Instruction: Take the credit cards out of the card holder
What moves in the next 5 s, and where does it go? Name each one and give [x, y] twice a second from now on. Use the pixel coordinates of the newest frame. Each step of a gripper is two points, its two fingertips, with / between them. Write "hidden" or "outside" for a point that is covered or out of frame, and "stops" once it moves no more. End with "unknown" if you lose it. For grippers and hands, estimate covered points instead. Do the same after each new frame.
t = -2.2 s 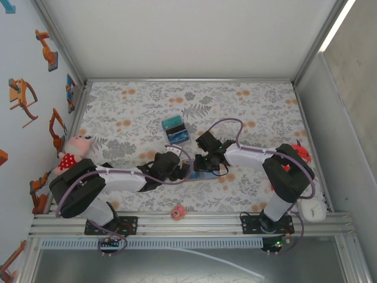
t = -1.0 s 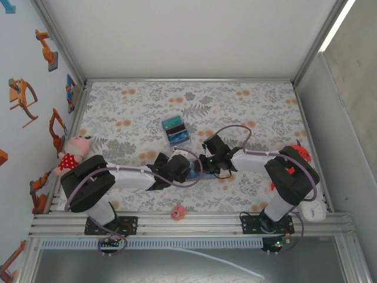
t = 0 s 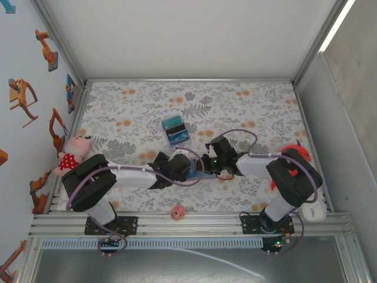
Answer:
blue credit card: [193, 169] [192, 168] [192, 168] [194, 169] [196, 169] [197, 168] [198, 168] [200, 167] [200, 166] [202, 166] [198, 161]
robot's left gripper: [167, 156]/[184, 167] [166, 155]/[182, 166] [166, 155]/[182, 166] [167, 155]/[184, 167] [167, 155]/[184, 166] [172, 151]/[189, 164] [176, 153]/[192, 166] [177, 153]/[193, 166] [178, 153]/[193, 166] [176, 154]/[192, 166] [172, 145]/[190, 157]
robot's right gripper: [195, 168]/[196, 168] [194, 167]/[194, 168] [194, 168]/[194, 168] [198, 169]/[198, 169] [203, 168]/[203, 168] [203, 167]/[203, 167] [203, 167]/[203, 167] [203, 166]/[206, 167] [200, 167]/[203, 168] [204, 167]/[204, 167] [207, 162]/[207, 162]

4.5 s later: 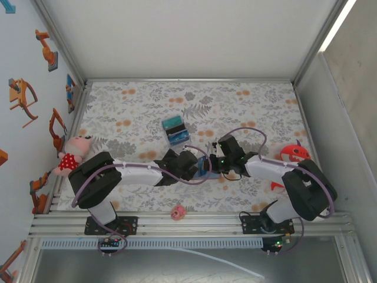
blue credit card: [202, 166] [198, 161] [194, 157] [190, 153] [189, 159] [189, 163] [184, 155] [179, 145] [178, 136] stops
robot's left gripper: [176, 154]/[192, 166] [172, 145]/[190, 157] [155, 134]/[176, 142] [161, 136]/[176, 148] [178, 146]/[182, 156] [187, 160]/[187, 161] [184, 157]/[184, 157] [173, 144]/[173, 144] [172, 136]/[172, 136] [171, 133]/[172, 134] [163, 129]/[172, 139]
robot's right gripper: [203, 167]/[203, 167] [207, 162]/[207, 162] [203, 156]/[203, 156] [194, 154]/[194, 154] [193, 162]/[193, 162] [193, 164]/[193, 164] [194, 161]/[199, 153] [192, 152]/[204, 142] [186, 139]/[192, 133] [182, 134]/[182, 134] [182, 136]/[182, 136]

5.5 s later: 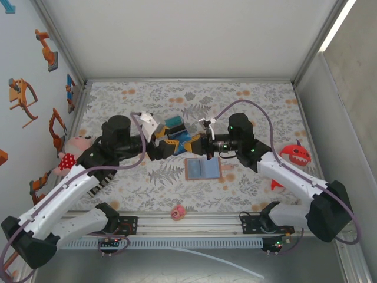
blue credit card: [183, 146] [184, 150] [184, 150] [180, 140] [176, 130] [178, 130] [178, 131] [178, 134] [179, 137] stops
robot's left gripper: [170, 131]/[177, 143] [182, 143]/[184, 151] [184, 150]/[184, 150] [175, 134]/[175, 134] [176, 128]/[176, 128] [179, 126]/[179, 127] [180, 129]/[180, 129] [179, 131]/[180, 132] [179, 130]/[180, 134] [175, 121]/[181, 134] [148, 120]/[166, 134]
robot's right gripper: [184, 145]/[184, 145] [188, 152]/[188, 152] [188, 153]/[189, 152] [193, 154]/[200, 142] [200, 148]/[213, 137] [204, 145]/[220, 137] [205, 145]/[221, 137] [205, 145]/[221, 137] [205, 145]/[221, 138] [204, 149]/[218, 145] [197, 161]/[208, 157]

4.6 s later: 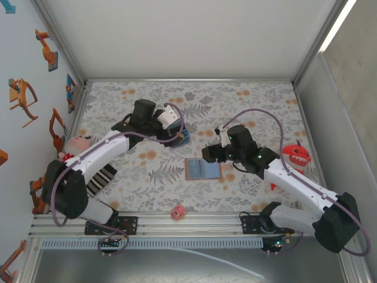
robot's left gripper: [171, 119]/[181, 136] [143, 122]/[162, 133] [128, 127]/[150, 132] [128, 129]/[150, 132] [129, 130]/[150, 133] [129, 131]/[150, 134] [129, 131]/[150, 135] [127, 130]/[149, 133] [126, 129]/[148, 132] [126, 127]/[148, 130] [129, 127]/[151, 131]
robot's right gripper: [204, 151]/[217, 147] [195, 163]/[206, 160] [187, 170]/[196, 166] [188, 174]/[198, 170] [188, 175]/[198, 171] [188, 176]/[198, 171] [190, 175]/[198, 171] [195, 172]/[199, 169] [194, 172]/[197, 170] [196, 170]/[201, 167] [203, 167]/[208, 165]

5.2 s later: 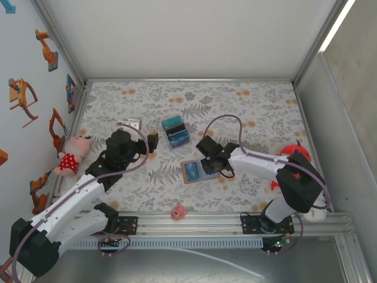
robot's left gripper: [132, 128]/[153, 133] [139, 131]/[160, 138] [154, 142]/[172, 153] [165, 150]/[181, 162] [168, 156]/[184, 167] stops
robot's right gripper: [208, 167]/[213, 165] [218, 166]/[224, 165] [223, 162]/[229, 162] [218, 163]/[223, 164] [205, 162]/[209, 163] [197, 164]/[201, 164] [196, 167]/[199, 167] [194, 167]/[197, 168] [195, 169]/[198, 170] stops

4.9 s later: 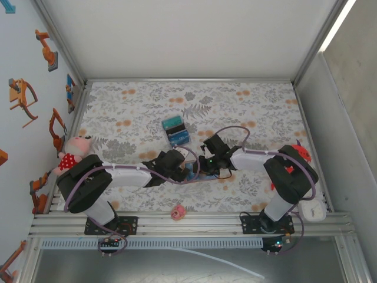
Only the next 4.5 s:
blue credit card: [191, 171] [191, 170] [191, 170] [191, 169] [193, 169] [195, 169] [197, 168] [197, 168] stops
robot's left gripper: [170, 156]/[185, 169] [169, 156]/[185, 169] [169, 156]/[184, 168] [168, 155]/[184, 168] [168, 155]/[184, 168] [169, 152]/[185, 165] [174, 149]/[189, 163] [176, 152]/[190, 166] stops
robot's right gripper: [194, 171]/[197, 172] [194, 170]/[196, 171] [196, 168]/[197, 168] [196, 168]/[196, 168] [200, 167]/[200, 167] [203, 167]/[203, 167] [203, 167]/[203, 167] [201, 165]/[203, 166] [199, 165]/[201, 165] [199, 166]/[199, 166]

